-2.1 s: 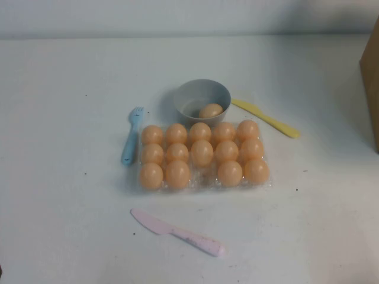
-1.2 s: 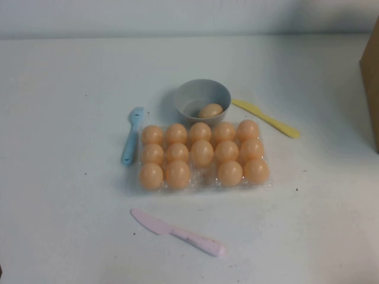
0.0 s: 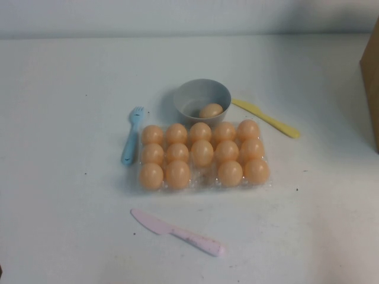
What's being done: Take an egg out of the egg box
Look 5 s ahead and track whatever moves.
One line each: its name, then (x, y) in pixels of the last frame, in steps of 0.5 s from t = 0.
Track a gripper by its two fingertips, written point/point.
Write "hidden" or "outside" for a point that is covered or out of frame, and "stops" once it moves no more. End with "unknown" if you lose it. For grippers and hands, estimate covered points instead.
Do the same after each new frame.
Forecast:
robot's right gripper: outside outside (363, 124)/(363, 124) (305, 105)/(305, 105) (252, 128)/(270, 120) (240, 138)/(260, 131) (241, 144)/(261, 137) (244, 143)/(260, 138) (246, 135)/(259, 131) (246, 140)/(269, 132) (249, 152)/(272, 145)

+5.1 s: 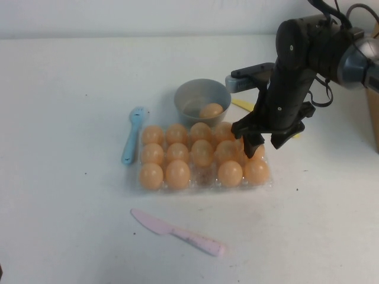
brown egg: (252, 151) (252, 150) (251, 146) (250, 144) (250, 145) (250, 145) (250, 145) (250, 144) (250, 143) (251, 145) (253, 149)
robot's right gripper: (249, 153)/(272, 147) (249, 155)/(268, 150) (249, 152)/(263, 148) (247, 116)/(252, 115) (236, 101)/(251, 95) (241, 147)/(262, 140) (239, 142)/(261, 136) (242, 130)/(264, 124) (239, 136)/(261, 131) (239, 136)/(261, 131) (244, 149)/(264, 143)

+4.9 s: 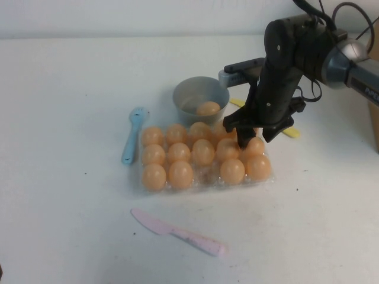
brown egg: (253, 149) (256, 151) (253, 118) (233, 97) (203, 89) (190, 97) (195, 95) (193, 96) stops
robot's right gripper: (242, 145)/(263, 140) (245, 148)/(262, 144) (245, 117)/(263, 112) (218, 81)/(236, 77) (195, 82)/(213, 80) (204, 44)/(208, 44) (284, 27)/(284, 27) (363, 91)/(363, 91) outside outside outside

